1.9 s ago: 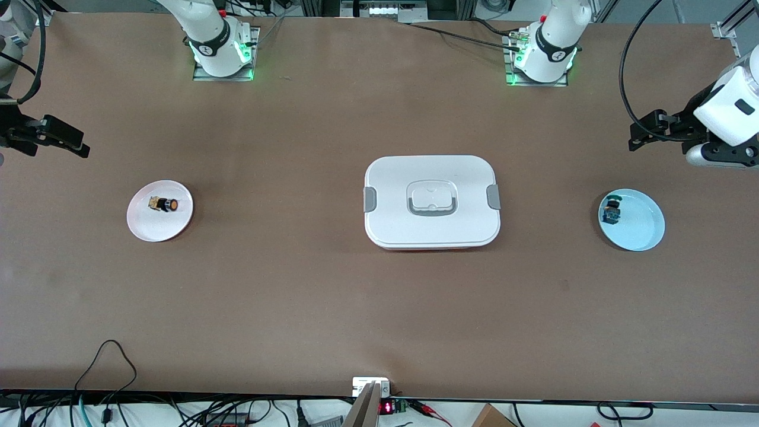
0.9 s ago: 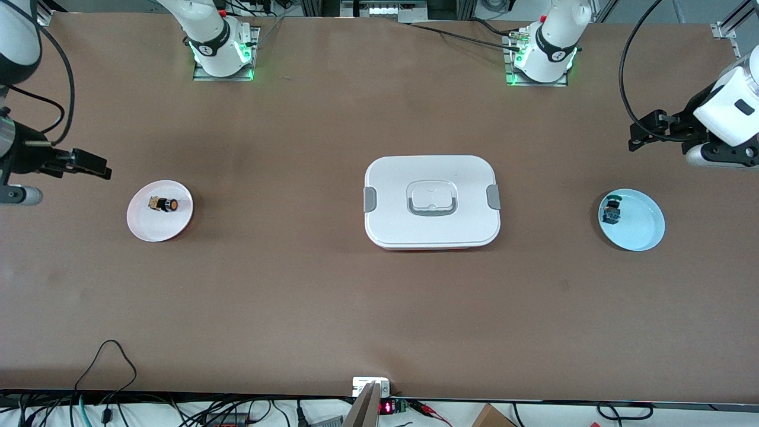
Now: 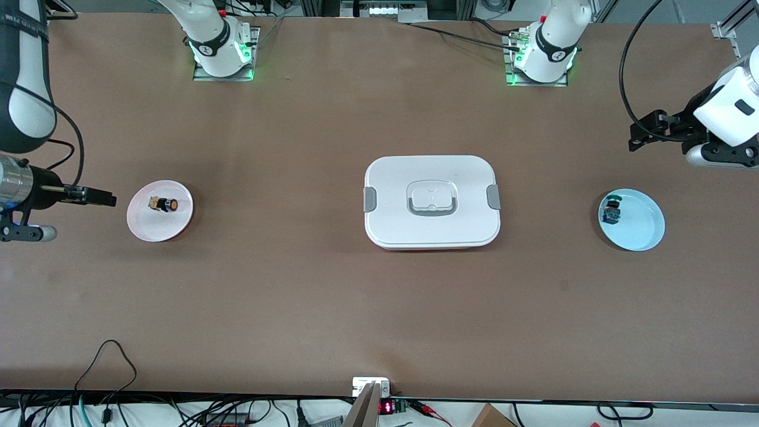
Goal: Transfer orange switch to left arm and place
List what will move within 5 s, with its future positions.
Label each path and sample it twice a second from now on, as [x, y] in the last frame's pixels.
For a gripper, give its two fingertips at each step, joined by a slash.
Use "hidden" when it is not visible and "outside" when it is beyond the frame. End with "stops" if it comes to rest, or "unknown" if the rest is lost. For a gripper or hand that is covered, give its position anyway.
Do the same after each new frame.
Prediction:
robot's right gripper: [69, 196]/[108, 200] [75, 203]/[113, 207] [92, 207]/[129, 210] [121, 214]/[155, 216] [132, 210]/[164, 212] [140, 206]/[170, 209] [141, 204]/[171, 206] [142, 201]/[171, 204] [145, 201]/[175, 204] stops

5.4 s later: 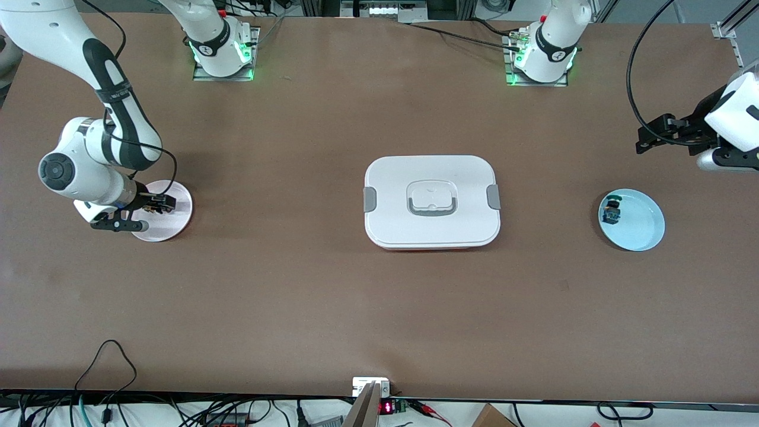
orange and black switch: [161, 204] [136, 197] [110, 190] [85, 181] [64, 167] [106, 152] [148, 137] [187, 127] [228, 142] [263, 156] [293, 161]
robot's left gripper: [639, 149]/[687, 151] [639, 149]/[687, 151] [639, 149]/[687, 151] [639, 150]/[687, 152] [639, 150]/[687, 152] [639, 150]/[687, 152] [639, 150]/[688, 152] [638, 147]/[687, 149] [600, 128]/[636, 135] [563, 144]/[568, 144] [499, 156]/[500, 151]
robot's right gripper: [145, 203]/[168, 205] [122, 196]/[148, 197] [98, 183]/[127, 184] [66, 181]/[99, 182] [49, 168]/[83, 168] [93, 168]/[123, 157] [134, 160]/[155, 132] [188, 146]/[196, 105] [243, 153]/[237, 111] [285, 177]/[280, 135] [296, 181]/[292, 138]

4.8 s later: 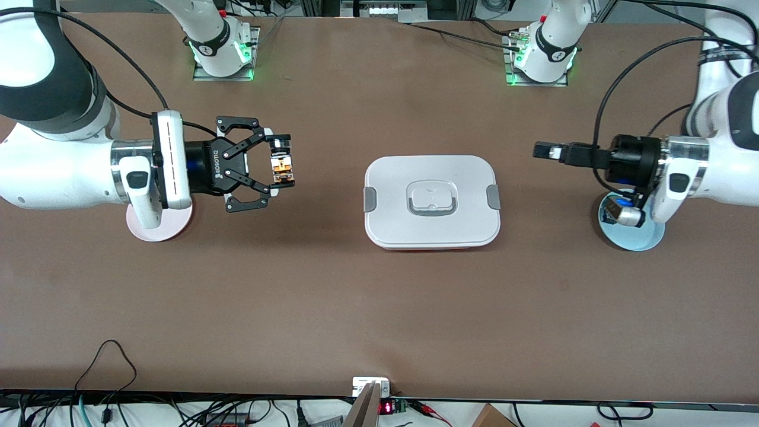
orange and black switch: [281, 161] [303, 159] [316, 155] [324, 150] [330, 146] [338, 145] [338, 147] [337, 152] [338, 153] [347, 159] [414, 177]
robot's left gripper: [531, 149]/[532, 147] [452, 158]/[456, 150] [402, 156]/[408, 149] [354, 146]/[363, 140] [335, 143]/[346, 138] [326, 145]/[337, 140] [325, 149]/[335, 145] [325, 151]/[332, 150] [326, 152]/[332, 152] [331, 157]/[337, 156] [404, 183]/[405, 179]
robot's right gripper: [291, 181]/[286, 139] [320, 177]/[317, 135] [330, 173]/[326, 132] [334, 169]/[330, 128] [339, 166]/[337, 124] [348, 164]/[345, 123] [346, 168]/[345, 127] [346, 172]/[345, 131] [343, 173]/[342, 119] [341, 177]/[342, 122] [318, 180]/[321, 126]

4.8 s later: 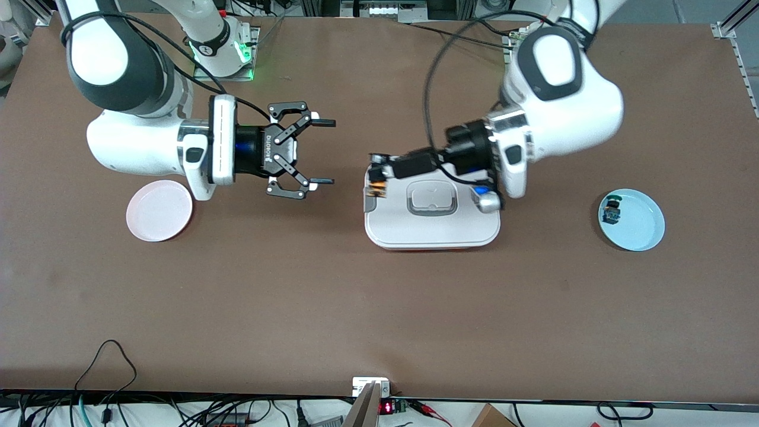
orange and black switch: [377, 176] [499, 179] [577, 168] [625, 182] [649, 198] [646, 214] stops
robot's left gripper: [369, 176]/[372, 173] [492, 177]/[496, 175] [569, 162]/[583, 163] [633, 173]/[650, 174] [645, 199]/[661, 201] [640, 212]/[655, 215] [638, 216]/[653, 219] [632, 216]/[665, 222] [654, 220]/[695, 228] [665, 209]/[712, 219] [632, 187]/[680, 202]
robot's right gripper: [331, 179]/[332, 125] [278, 191]/[285, 138] [231, 191]/[234, 141] [221, 181]/[223, 137] [212, 173]/[221, 141] [180, 158]/[198, 139] [112, 150]/[147, 140] [74, 158]/[116, 153] [74, 158]/[118, 158] [64, 164]/[109, 165] [41, 158]/[89, 160]

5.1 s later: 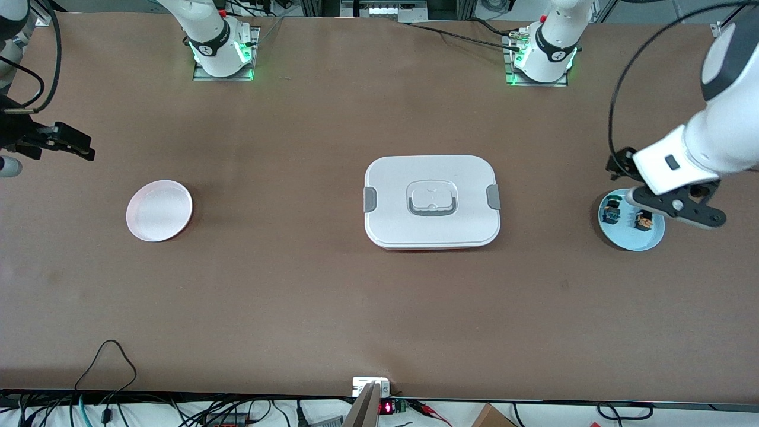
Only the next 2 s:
robot's left gripper: [614, 175]/[663, 190] [639, 139]/[688, 145] [631, 149]/[677, 153] stops
robot's right gripper: [35, 153]/[85, 154] [35, 146]/[84, 147] [43, 136]/[91, 138] [37, 133]/[86, 134] [37, 129]/[86, 131]

